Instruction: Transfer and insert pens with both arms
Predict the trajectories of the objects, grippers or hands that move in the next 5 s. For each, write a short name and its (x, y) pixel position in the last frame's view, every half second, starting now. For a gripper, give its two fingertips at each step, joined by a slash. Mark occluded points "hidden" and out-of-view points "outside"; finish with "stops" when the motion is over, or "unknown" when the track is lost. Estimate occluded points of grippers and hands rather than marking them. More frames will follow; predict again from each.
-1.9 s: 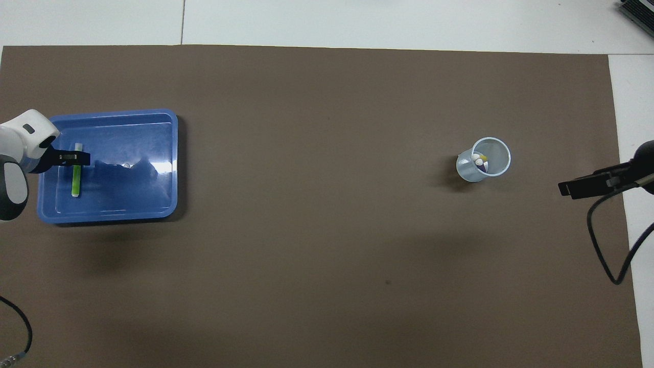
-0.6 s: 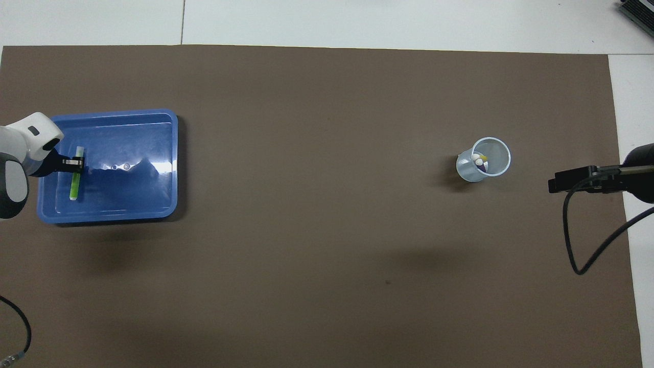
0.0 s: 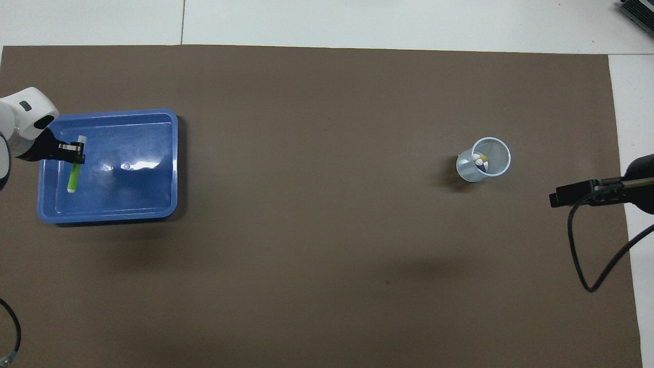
green pen: (77, 164) (135, 176) (191, 181) (236, 179) (274, 181) (314, 187) (325, 186) (331, 185) stops
robot's left gripper: (79, 158)/(72, 158) (137, 171)/(131, 173) (199, 175)/(194, 179) (233, 169)/(230, 176) (269, 176)/(267, 183) (309, 183)/(308, 190) (317, 184)/(317, 192) (320, 180)/(320, 188) stops
robot's right gripper: (604, 198)/(554, 201) (586, 194)/(538, 199) (537, 189)/(493, 186) (461, 187)/(422, 175) (406, 184)/(369, 168) (367, 181)/(332, 165) (365, 180)/(332, 165) (356, 179)/(336, 170) (354, 180)/(337, 172) (351, 183)/(336, 176) (349, 183)/(336, 177)

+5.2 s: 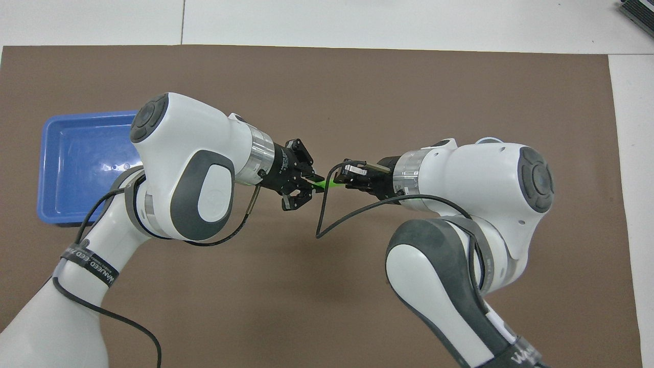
green pen: (332, 184) (332, 184) (332, 184) (337, 183) (374, 181) (455, 176) (528, 167) (524, 154) (511, 153) (499, 159) (486, 160)
robot's left gripper: (320, 180)/(320, 187) (321, 180)/(320, 188) (321, 180)/(321, 187) (319, 173)/(319, 188) (317, 157)/(314, 201) (298, 159)/(277, 199) (232, 147)/(197, 172) (161, 134)/(114, 131) (103, 152)/(53, 141) (80, 192)/(24, 184) (85, 198)/(26, 195)
robot's right gripper: (347, 182)/(337, 178) (345, 182)/(337, 178) (345, 181)/(337, 177) (351, 179)/(344, 175) (380, 177)/(372, 175) (478, 169)/(469, 170) (547, 159)/(539, 163) (539, 141)/(530, 144) (525, 142)/(516, 145) (515, 148)/(505, 152) (539, 144)/(500, 159)

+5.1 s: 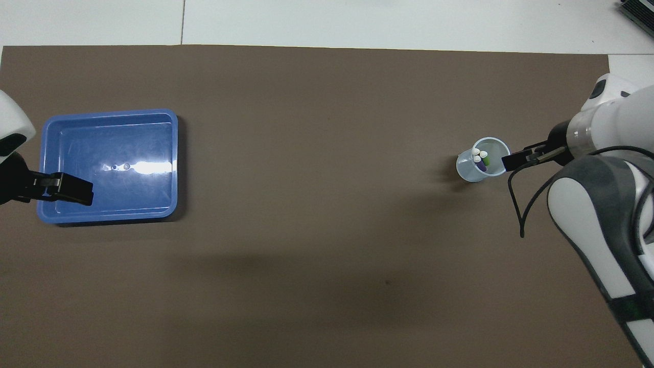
robot's right gripper: (548, 148)/(506, 162) (592, 177)/(544, 192) (606, 188)/(555, 202) (599, 190)/(547, 200) (600, 190)/(548, 200) (609, 190)/(556, 199) (618, 189)/(564, 198) (619, 191)/(565, 199) (619, 196)/(566, 205) (628, 202)/(574, 209) (622, 202)/(568, 209)

